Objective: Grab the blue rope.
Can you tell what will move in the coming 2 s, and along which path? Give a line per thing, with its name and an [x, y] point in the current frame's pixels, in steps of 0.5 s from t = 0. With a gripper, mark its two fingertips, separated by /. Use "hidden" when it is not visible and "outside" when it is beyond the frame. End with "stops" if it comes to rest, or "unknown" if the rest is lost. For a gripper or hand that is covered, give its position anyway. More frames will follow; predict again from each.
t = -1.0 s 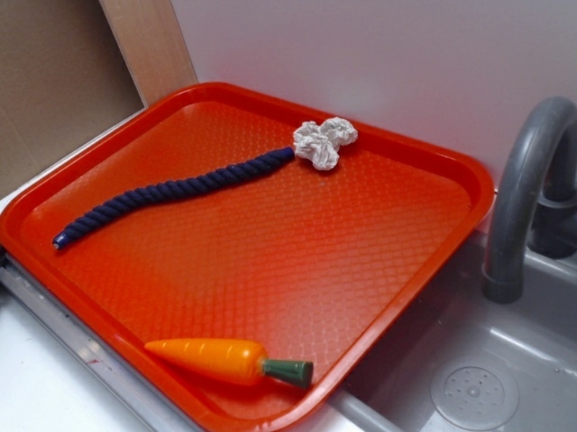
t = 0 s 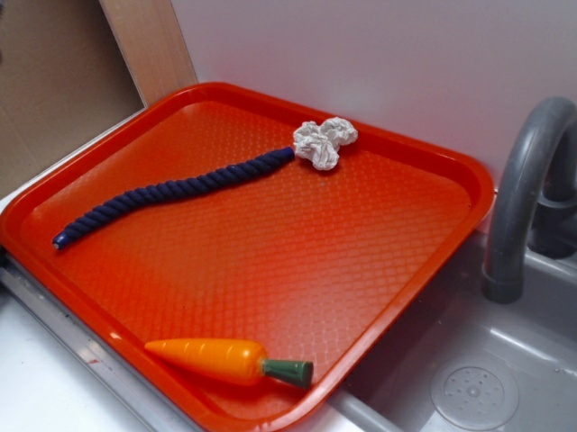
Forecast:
robot's right gripper: outside [81, 96]/[104, 128] [145, 170]/[158, 205] [161, 188]/[171, 223] [157, 195]/[163, 217]

